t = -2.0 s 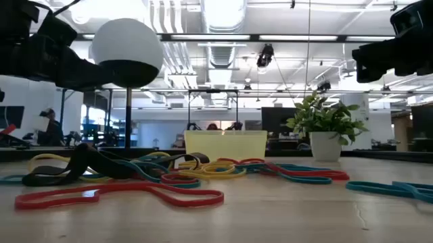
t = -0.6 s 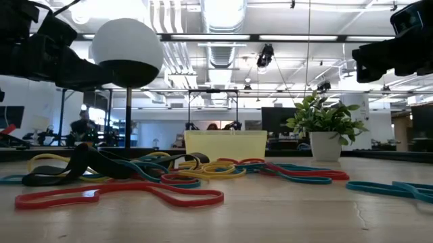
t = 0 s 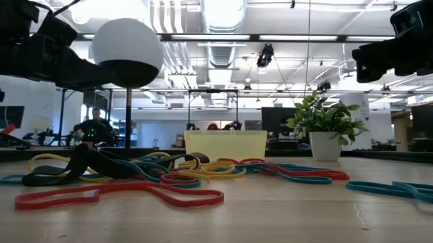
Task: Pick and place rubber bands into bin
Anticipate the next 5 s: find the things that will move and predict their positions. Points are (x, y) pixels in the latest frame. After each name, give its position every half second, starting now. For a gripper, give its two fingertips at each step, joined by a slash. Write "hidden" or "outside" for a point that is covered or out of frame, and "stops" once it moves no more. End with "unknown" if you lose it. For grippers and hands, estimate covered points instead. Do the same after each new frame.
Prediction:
robot's left gripper: (117, 90)/(113, 87) (117, 90)/(113, 87) (122, 60)/(120, 50) (122, 65)/(122, 58) (124, 81)/(124, 76) (127, 115)/(122, 110) (186, 124)/(181, 130) (200, 134)/(198, 145) (198, 132)/(193, 143) (196, 145)/(188, 157) (200, 144)/(193, 156)
robot's right gripper: (358, 52)/(352, 55) (358, 52)/(352, 54) (362, 4)/(356, 10) (343, 40)/(339, 45) (335, 68)/(332, 72) (330, 71)/(327, 74) (332, 70)/(328, 72) stops

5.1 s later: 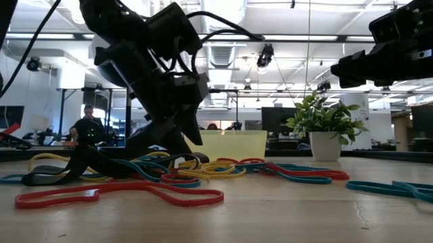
small black rubber band: (196, 159) (196, 159) (200, 145) (208, 111) (208, 107) (207, 109) hidden hidden hidden hidden hidden
long black rubber band: (124, 165) (124, 165) (124, 165) (124, 165) (124, 165) (124, 165) (124, 165) (124, 165) (124, 165) (129, 165) (143, 158)
yellow rubber band: (69, 168) (69, 168) (69, 168) (69, 168) (69, 168) (69, 168) (69, 168) (69, 168) (69, 168) (72, 167) (85, 167)
teal rubber band: (47, 178) (47, 178) (47, 178) (47, 178) (47, 178) (47, 178) (47, 178) (47, 178) (47, 178) (47, 178) (60, 177)
robot's left gripper: (199, 147)/(192, 158) (203, 150)/(196, 162) (200, 155)/(199, 155) (211, 109)/(211, 109) (205, 104)/(205, 104) (208, 106)/(208, 106) (209, 106)/(209, 108) (170, 128)/(168, 131) (174, 146)/(171, 148) (169, 166)/(165, 169) (179, 152)/(179, 152)

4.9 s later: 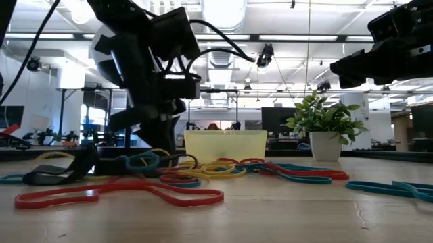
long black rubber band: (134, 165) (180, 126) (224, 82) (227, 83) (230, 84) (233, 84) (235, 84) (225, 97) (219, 113) (208, 124) (214, 136)
yellow rubber band: (74, 167) (125, 167) (189, 155) (235, 165) (271, 173) (272, 175) stops
yellow rubber band: (152, 161) (173, 147) (208, 135) (242, 146) (269, 156) (266, 162) (262, 168) stops
teal rubber band: (139, 163) (159, 159) (198, 143) (229, 149) (260, 156) (292, 168) (325, 180) stops
teal rubber band: (47, 178) (108, 173) (142, 170) stops
robot's left gripper: (173, 160)/(173, 160) (209, 103)/(209, 103) (232, 44)/(232, 44) outside (241, 53)/(241, 53) outside (242, 59)/(242, 59) (240, 60)/(240, 60) (223, 83)/(223, 83) (212, 99)/(212, 100) (209, 100)/(211, 103)

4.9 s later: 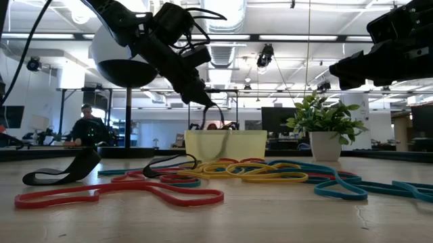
long black rubber band: (214, 132) (214, 155) stops
wide black rubber band: (63, 169) (63, 169) (63, 169) (63, 169) (63, 169) (63, 171) (63, 173) (61, 175) (68, 168) (149, 112) (202, 92)
robot's left gripper: (209, 101)/(211, 104) (206, 107)/(207, 109) (182, 100)/(180, 100) (129, 108)/(124, 103) (112, 126)/(104, 119) (93, 153)/(84, 148) (90, 162)/(81, 159) (83, 164)/(75, 162) (80, 162)/(80, 162) (175, 81)/(175, 81) (205, 80)/(205, 80)
robot's right gripper: (333, 69)/(328, 70) (333, 69)/(328, 70) (335, 80)/(330, 81) stops

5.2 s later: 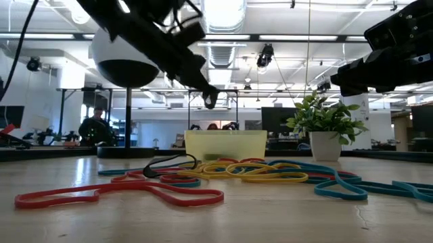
wide black rubber band: (210, 97) (208, 103) (215, 118) (214, 139) (212, 155) stops
robot's left gripper: (210, 90)/(210, 90) (208, 97)/(208, 97) (214, 111)/(214, 111) (215, 107)/(218, 109) (214, 110)/(217, 112) (198, 118)/(196, 119) (184, 117)/(179, 115) (185, 133)/(179, 130) (179, 162)/(174, 161) (179, 159)/(173, 156) (174, 161)/(174, 161)

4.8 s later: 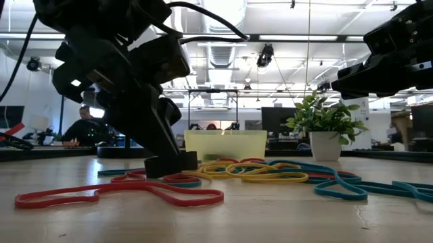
short black rubber band: (171, 165) (176, 161) (200, 118) (216, 107) (212, 111) (214, 111) (220, 130) (225, 148) (228, 151) stops
robot's left gripper: (176, 159)/(174, 158) (180, 153)/(180, 153) (204, 112)/(204, 112) (219, 104)/(219, 104) (213, 109)/(213, 109) (216, 109)/(216, 109) (222, 119)/(222, 119) (221, 119)/(225, 121) (222, 104)/(225, 105) (197, 88)/(197, 87) (179, 96)/(178, 95)
robot's right gripper: (335, 86)/(331, 87) (335, 86)/(331, 87) (335, 86)/(331, 87) (335, 86)/(331, 87) (335, 86)/(331, 87) (335, 85)/(330, 86) (335, 86)/(330, 87) (335, 87)/(330, 88) (335, 89)/(331, 91) (340, 93)/(334, 95) (319, 135)/(313, 135)

